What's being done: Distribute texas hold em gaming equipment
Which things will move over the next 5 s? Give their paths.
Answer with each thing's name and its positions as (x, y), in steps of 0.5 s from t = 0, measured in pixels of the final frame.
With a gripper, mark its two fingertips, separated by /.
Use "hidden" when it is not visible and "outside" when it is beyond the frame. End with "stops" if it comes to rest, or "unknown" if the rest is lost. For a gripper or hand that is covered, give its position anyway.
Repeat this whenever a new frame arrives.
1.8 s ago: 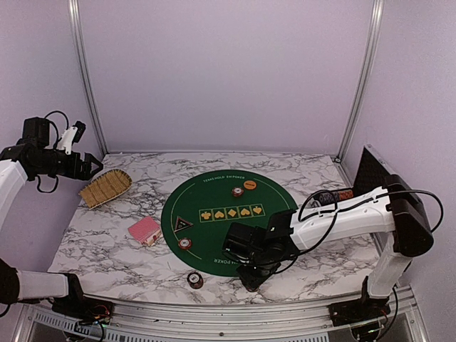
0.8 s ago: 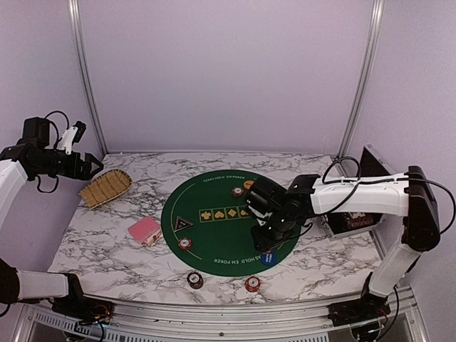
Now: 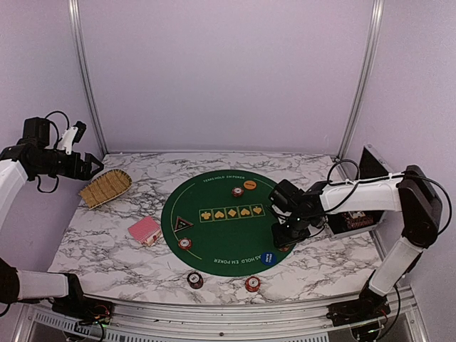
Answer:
robot's right gripper: (275, 244)/(286, 241) (272, 247)/(289, 242) (265, 229)/(285, 223) (191, 248)/(217, 230) (180, 282)/(199, 262) (183, 284)/(199, 266) (186, 284)/(199, 269) (188, 282)/(199, 270) stops

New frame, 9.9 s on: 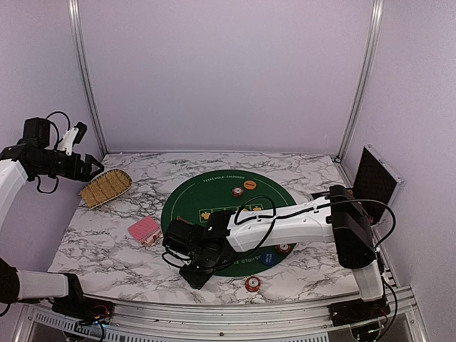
robot's right gripper: (190, 283)/(200, 273) (189, 282)/(198, 272) (188, 281)/(198, 271) (190, 282)/(199, 273) (189, 282)/(199, 271) (190, 281)/(198, 272) (190, 274)/(199, 265) (217, 220)/(228, 214) (259, 186)/(269, 184) (259, 196)/(268, 194) (257, 193)/(266, 191)

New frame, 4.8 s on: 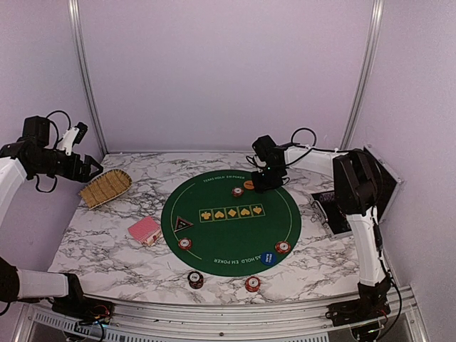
robot's right gripper: (257, 190)/(266, 188) (253, 193)/(269, 190) (248, 180)/(270, 175) (184, 246)/(207, 223) (185, 281)/(202, 258) (188, 287)/(201, 268) (190, 284)/(199, 270) (191, 284)/(199, 272) (191, 285)/(198, 275) (187, 282)/(194, 272) (188, 269)/(196, 259)

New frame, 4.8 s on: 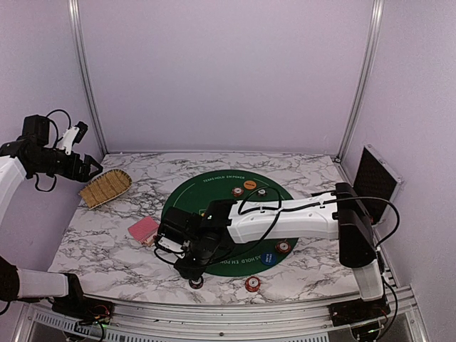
robot's right gripper: (184, 275)/(191, 265) (195, 264)/(202, 255) (197, 255)/(205, 247) (192, 255)/(201, 246) (190, 249)/(203, 236) (189, 282)/(204, 262) (191, 287)/(204, 269) (191, 289)/(202, 275) (191, 287)/(198, 278) stops

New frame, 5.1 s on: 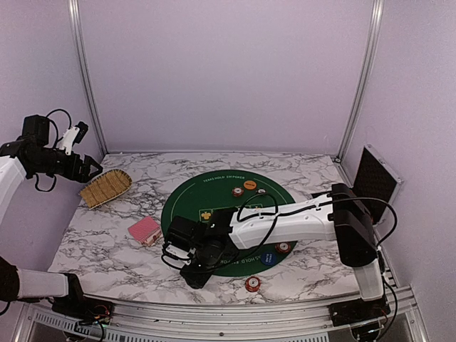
robot's left gripper: (82, 163)/(101, 170) (82, 163)/(101, 170) (84, 169)/(102, 176) (92, 180)/(110, 190) (114, 207)/(129, 220) (130, 218)/(144, 235) (123, 213)/(137, 232) (100, 216)/(117, 230) (103, 223)/(122, 234) (109, 223)/(127, 234) (112, 220)/(129, 230)
robot's right gripper: (190, 285)/(197, 275) (214, 268)/(222, 259) (242, 263)/(251, 256) (239, 262)/(249, 255) (228, 252)/(250, 238) (218, 233)/(245, 221) (182, 206)/(204, 202) (157, 211)/(177, 210) stops

